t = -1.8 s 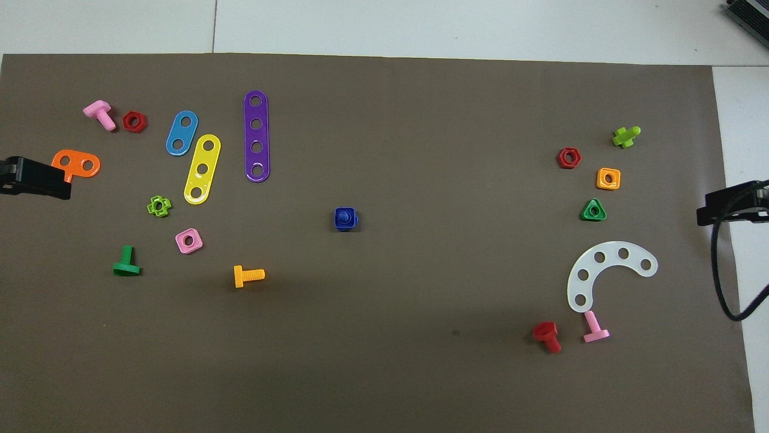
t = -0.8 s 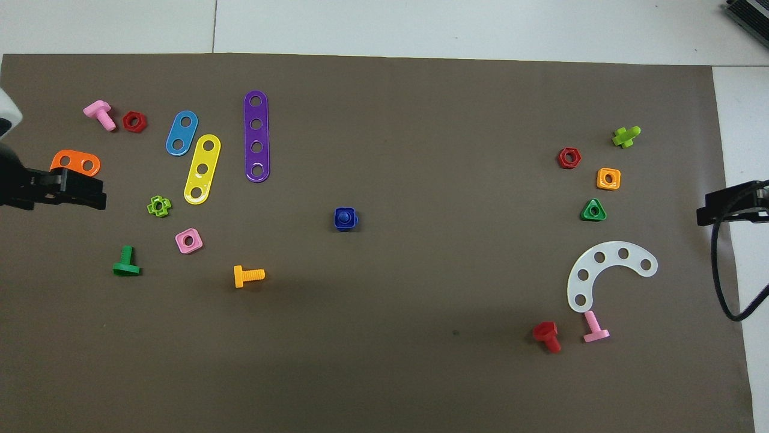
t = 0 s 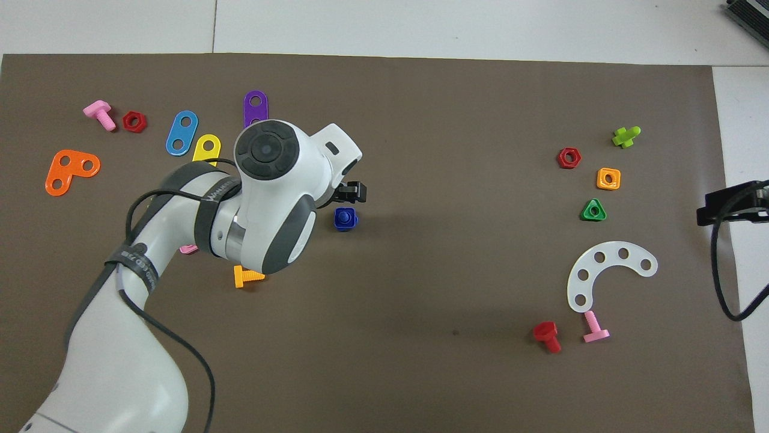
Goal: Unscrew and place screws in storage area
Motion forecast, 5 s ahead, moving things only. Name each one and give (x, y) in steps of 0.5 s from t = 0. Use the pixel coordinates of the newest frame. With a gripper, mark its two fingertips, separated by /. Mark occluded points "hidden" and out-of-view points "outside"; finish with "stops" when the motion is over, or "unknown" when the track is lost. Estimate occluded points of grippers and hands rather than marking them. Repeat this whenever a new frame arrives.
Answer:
blue square nut: (345, 218) (345, 218) hidden hidden hidden hidden (272, 190) (252, 211) (249, 220) stops
robot's left gripper: (354, 197)/(311, 196) (363, 211)/(322, 204) (362, 220)/(327, 211) (359, 220)/(333, 213) (356, 217)/(337, 212) (355, 203)/(334, 199) (283, 187)/(262, 185) (258, 217)/(238, 214) (252, 202)/(211, 197) (151, 180)/(100, 178) (94, 193)/(32, 196)
robot's right gripper: outside/(704, 217) outside/(704, 217) outside/(704, 217) outside/(704, 217) outside/(704, 217) outside/(704, 217) outside/(704, 217) outside/(704, 217) outside/(703, 218) (631, 198)/(567, 191) (424, 202)/(376, 191)

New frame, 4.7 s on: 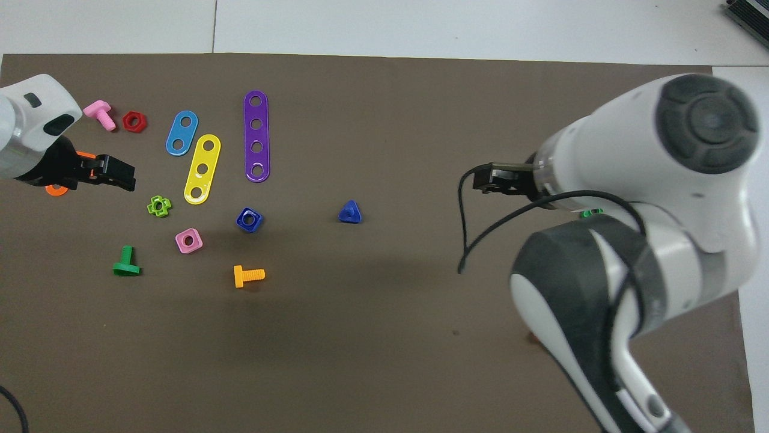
blue triangular-head screw: (350, 213) hidden hidden hidden hidden (464, 161) (531, 179) (554, 202) (555, 207) stops
robot's left gripper: (128, 183)/(74, 182) (81, 196)/(16, 200) (82, 195)/(15, 200) (76, 193)/(10, 199) stops
robot's right gripper: (546, 194)/(489, 187) (387, 204)/(341, 195) (370, 205)/(336, 201) (367, 214)/(344, 212) (360, 211)/(351, 210) (457, 162)/(447, 161) (541, 178)/(532, 177) (564, 202)/(555, 201) (578, 202)/(550, 200) (668, 170)/(612, 166) (765, 211)/(693, 201)

